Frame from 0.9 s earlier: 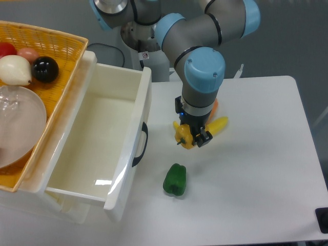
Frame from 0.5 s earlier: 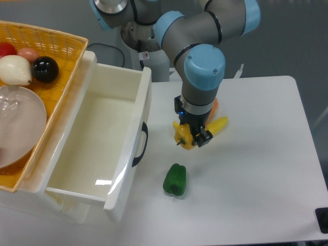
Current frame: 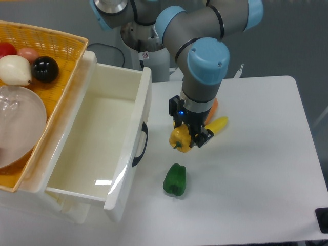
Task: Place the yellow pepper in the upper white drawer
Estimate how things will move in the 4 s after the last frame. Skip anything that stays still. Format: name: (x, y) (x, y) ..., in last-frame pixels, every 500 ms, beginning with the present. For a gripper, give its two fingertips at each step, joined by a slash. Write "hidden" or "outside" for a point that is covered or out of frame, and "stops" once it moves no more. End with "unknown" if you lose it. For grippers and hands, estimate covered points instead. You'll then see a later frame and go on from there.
yellow bell pepper: (180, 138) (170, 133) (168, 120) (146, 109) (122, 105) (116, 111) (109, 130) (108, 142) (108, 142)
gripper: (190, 144)/(185, 139) (177, 139)/(171, 134) (175, 126)/(167, 122) (155, 114)/(147, 110) (129, 110)/(120, 105) (124, 119)/(113, 112) (134, 127)/(105, 110) (132, 128)/(100, 108) (156, 136)/(128, 115)

